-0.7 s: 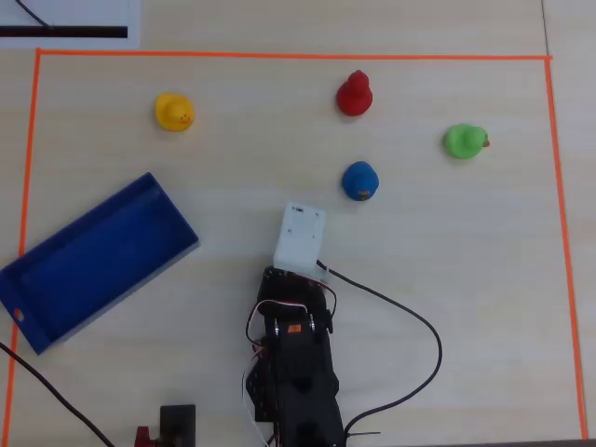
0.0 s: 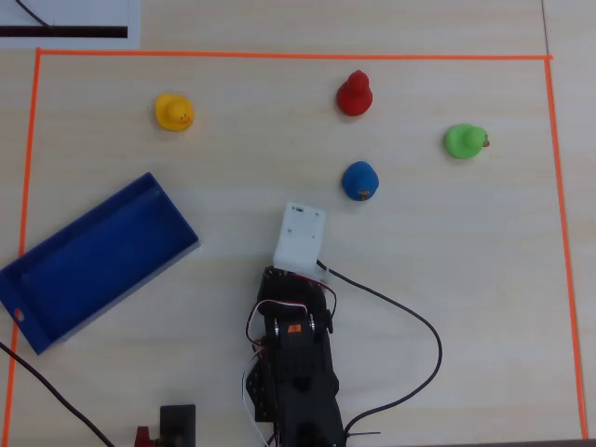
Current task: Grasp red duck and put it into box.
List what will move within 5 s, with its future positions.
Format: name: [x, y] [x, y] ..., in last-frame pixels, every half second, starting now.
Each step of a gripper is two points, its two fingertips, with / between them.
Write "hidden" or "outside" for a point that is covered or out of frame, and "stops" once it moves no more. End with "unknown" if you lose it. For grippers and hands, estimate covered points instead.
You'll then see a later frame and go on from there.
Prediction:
red rubber duck: [355, 94] [355, 94] [355, 94] [355, 94] [355, 94] hidden [355, 94] [355, 93] [362, 64] hidden [82, 256]
black robot gripper: [288, 258]/[295, 259] [288, 258]/[295, 259] [288, 258]/[295, 259] [289, 212]/[311, 217] [298, 112]/[338, 119] [310, 65]/[353, 75] [334, 65]/[374, 78] [337, 79]/[373, 89] [347, 54]/[376, 72] [179, 188]/[204, 187] [79, 255]/[107, 248]

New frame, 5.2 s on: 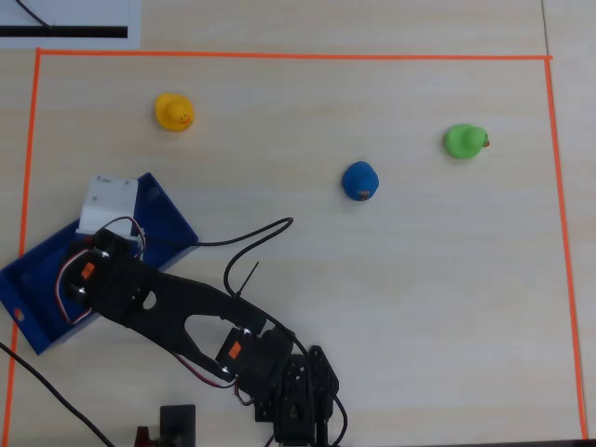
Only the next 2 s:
red rubber duck: [82, 256] [47, 277] stops
black robot gripper: [69, 253]/[100, 250] [201, 55]/[237, 64] [235, 133]/[260, 139] [269, 211]/[283, 214] [290, 258]/[297, 259]

